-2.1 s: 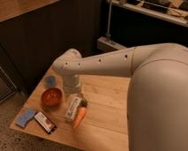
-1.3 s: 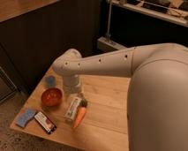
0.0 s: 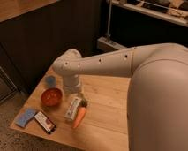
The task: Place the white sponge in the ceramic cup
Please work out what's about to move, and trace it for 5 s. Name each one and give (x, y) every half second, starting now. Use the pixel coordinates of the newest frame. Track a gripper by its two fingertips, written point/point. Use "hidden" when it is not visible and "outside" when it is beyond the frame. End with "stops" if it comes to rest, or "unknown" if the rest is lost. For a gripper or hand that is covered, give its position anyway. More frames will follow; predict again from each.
robot's right gripper: (65, 99)/(84, 97) (65, 99)/(84, 97) (57, 105)/(76, 100) (40, 119)/(59, 109) (28, 124)/(48, 112) (27, 123)/(47, 113) (20, 129)/(42, 118) (2, 135)/(27, 127) stops

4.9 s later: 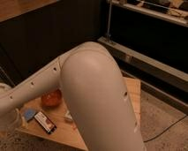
robot's right gripper: (2, 135)/(27, 127) (8, 131)/(32, 126) (8, 132)/(31, 126) (8, 127)/(30, 119) (10, 125)/(30, 118) (11, 123)/(31, 117) (11, 123)/(30, 118) (14, 120)/(34, 113) (20, 118)/(38, 109) (15, 119)/(33, 109) (13, 119)/(31, 109)

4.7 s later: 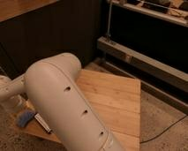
robot's right gripper: (15, 119)/(33, 109) (13, 119)/(31, 109) (12, 121)/(29, 109) (12, 122)/(24, 106) (10, 123)/(21, 107) (9, 119)/(11, 102) (13, 113)/(5, 99) (25, 105)/(9, 98) (36, 104)/(18, 103) (33, 116)/(15, 113) (24, 128)/(9, 119)

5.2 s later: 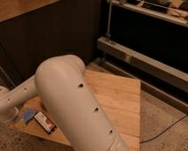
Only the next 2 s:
robot's right gripper: (21, 129)/(6, 121) (18, 129)/(1, 122) (17, 125)/(2, 117) (19, 123)/(4, 115) (23, 120)/(10, 111)

